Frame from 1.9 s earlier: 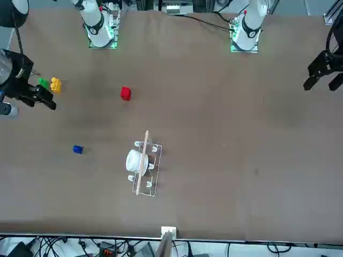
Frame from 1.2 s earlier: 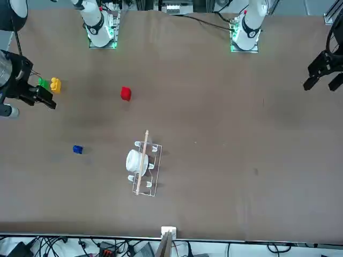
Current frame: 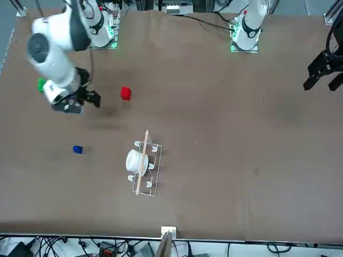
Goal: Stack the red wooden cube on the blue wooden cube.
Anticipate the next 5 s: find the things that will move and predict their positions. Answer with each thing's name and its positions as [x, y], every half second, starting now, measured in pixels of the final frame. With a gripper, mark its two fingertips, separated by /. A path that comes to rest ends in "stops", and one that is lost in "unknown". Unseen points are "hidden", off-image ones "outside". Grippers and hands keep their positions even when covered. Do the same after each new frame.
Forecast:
red wooden cube: [126, 94] [126, 94] [126, 94] [126, 94] [126, 94] [126, 94] [125, 95] [123, 100] [121, 104] [104, 116] [80, 131]
left gripper: [99, 106]/[83, 104] [114, 103]/[101, 100] [124, 102]/[112, 98] [129, 101]/[117, 98] [130, 99]/[119, 96] [131, 97]/[120, 95] [131, 96]/[121, 95] [129, 100]/[119, 99] [127, 104]/[117, 103] [110, 115]/[99, 114] [87, 129]/[74, 129]

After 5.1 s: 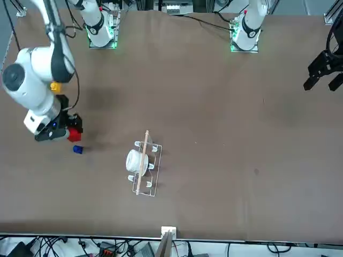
red wooden cube: [74, 134] [72, 141] [70, 146] [69, 147] [72, 149] stops
left gripper: [81, 132]/[68, 133] [79, 138]/[67, 140] [77, 143]/[65, 145] [77, 145]/[64, 147] [80, 146]/[67, 148] stops

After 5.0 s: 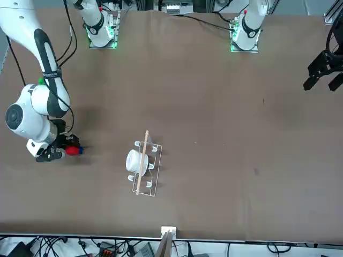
left gripper: [80, 146]/[67, 148] [79, 146]/[66, 148] [79, 145]/[66, 148] [79, 145]/[66, 148] [79, 145]/[66, 148] [79, 145]/[66, 148] [80, 145]/[66, 148] [80, 145]/[65, 148] [76, 146]/[61, 149] [61, 141]/[42, 144] [48, 126]/[26, 127]

